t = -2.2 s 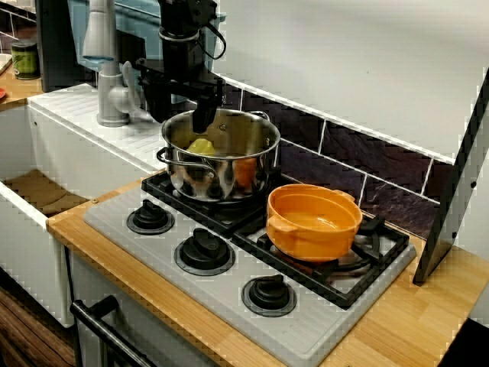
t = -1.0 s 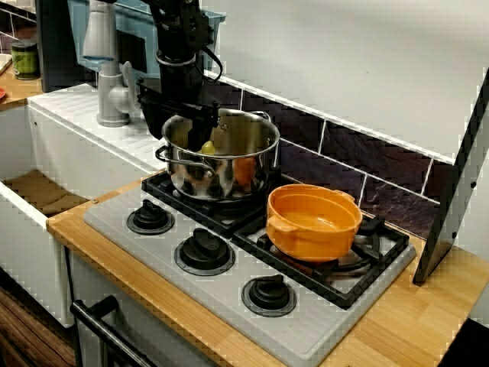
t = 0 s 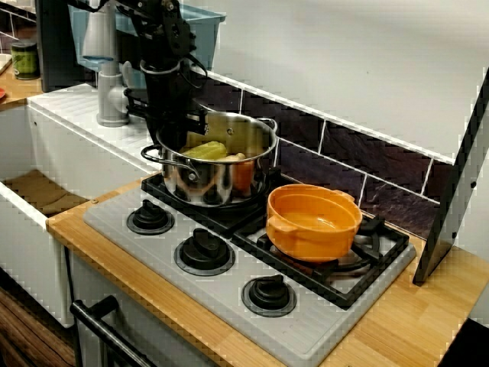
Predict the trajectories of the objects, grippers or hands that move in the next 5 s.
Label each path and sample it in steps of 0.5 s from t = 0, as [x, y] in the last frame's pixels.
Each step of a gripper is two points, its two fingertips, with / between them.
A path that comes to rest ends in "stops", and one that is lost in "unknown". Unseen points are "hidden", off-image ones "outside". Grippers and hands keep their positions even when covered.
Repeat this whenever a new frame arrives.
stainless steel pot: [216, 160] [198, 157] [201, 145] [205, 129] [206, 115] [204, 108] [205, 106] [207, 112] [206, 127] [210, 143] [215, 149]
yellow toy corn cob: [203, 154] [188, 153] [190, 141] [194, 126] [196, 112] [195, 105] [196, 102] [198, 107] [196, 122] [199, 138] [204, 145]
black robot gripper: [161, 150]/[173, 154] [147, 144]/[158, 148] [150, 131]/[161, 135] [152, 115]/[164, 119] [154, 101]/[165, 105] [152, 93]/[164, 97] [153, 90]/[164, 94] [155, 96]/[167, 100] [153, 112]/[165, 116] [158, 129]/[169, 133] [164, 135]/[176, 139]

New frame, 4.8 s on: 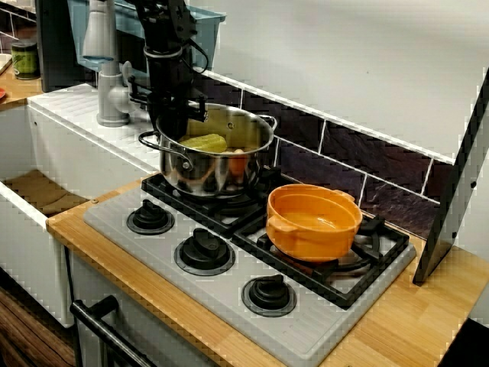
yellow toy corn cob: [202, 146] [205, 144] [206, 145] [207, 145] [210, 146] [212, 147] stops
black robot gripper: [163, 136]/[174, 140] [165, 134]/[178, 138] [158, 132]/[183, 138] [152, 129]/[188, 138] [156, 122]/[193, 132] [169, 115]/[206, 125] [186, 108]/[224, 119] [200, 110]/[237, 123] [225, 119]/[263, 135] [257, 134]/[295, 153] [277, 156]/[316, 178]

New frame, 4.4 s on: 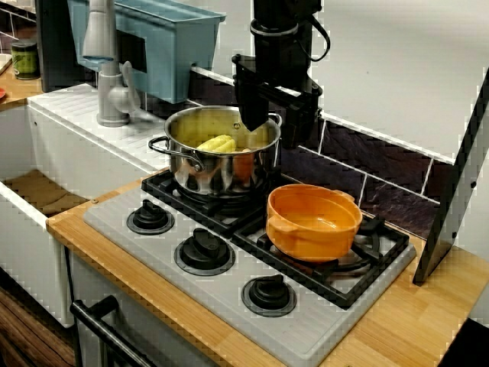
orange casserole dish: [313, 222] [313, 222] [313, 222] [313, 222] [313, 222] [313, 222] [313, 222] [313, 222] [312, 222] [293, 216] [277, 193]
black robot gripper: [253, 130]/[291, 148] [273, 151]/[311, 173] [292, 173]/[332, 198] [309, 196]/[349, 224] [319, 213]/[360, 242] [320, 218]/[361, 248] [318, 225]/[358, 255] [317, 232]/[350, 263] [321, 241]/[335, 263] [313, 236]/[323, 251] [298, 209]/[308, 222]

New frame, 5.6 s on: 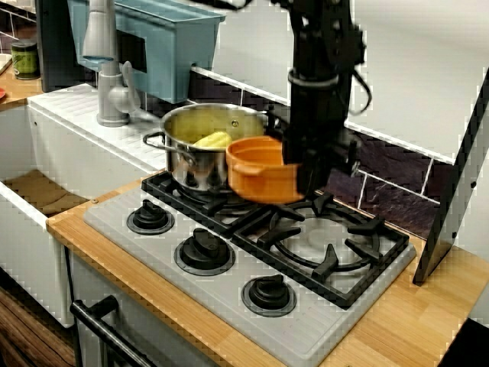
orange casserole dish: [272, 170] [273, 162] [272, 152] [274, 143] [280, 135] [295, 170] [306, 196] [300, 208] stops
black robot gripper: [294, 180]/[306, 194] [296, 172]/[309, 186] [295, 162]/[308, 176] [299, 153]/[313, 168] [306, 146]/[321, 161] [319, 185]/[332, 199] [327, 213]/[338, 227] [314, 220]/[338, 237] [297, 218]/[335, 246] [276, 177]/[316, 199] [255, 136]/[297, 153]

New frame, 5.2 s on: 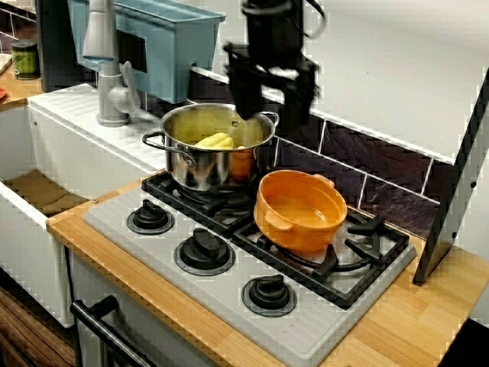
black robot gripper: [246, 119]/[290, 134] [219, 114]/[263, 124] [193, 108]/[237, 114] [182, 106]/[229, 108] [174, 102]/[223, 99] [180, 120]/[229, 115] [188, 132]/[236, 127] [198, 144]/[245, 139] [202, 150]/[249, 146] [204, 153]/[251, 149] [203, 155]/[250, 150]

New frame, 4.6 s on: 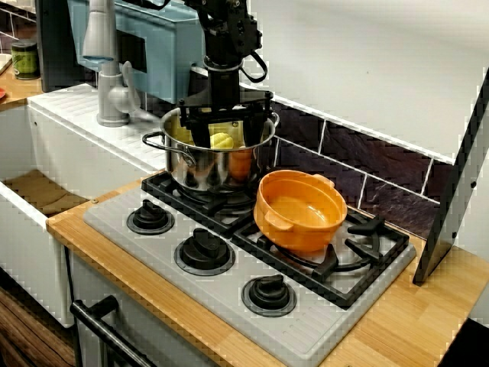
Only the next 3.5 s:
yellow toy corn cob: [213, 145] [213, 145] [216, 144] [220, 143] stops
black robot gripper: [204, 154]/[251, 149] [203, 155]/[250, 150] [202, 156]/[249, 152] [204, 155]/[250, 151] [206, 153]/[248, 149] [215, 153]/[235, 151] [214, 152]/[227, 151] [210, 150]/[223, 150]

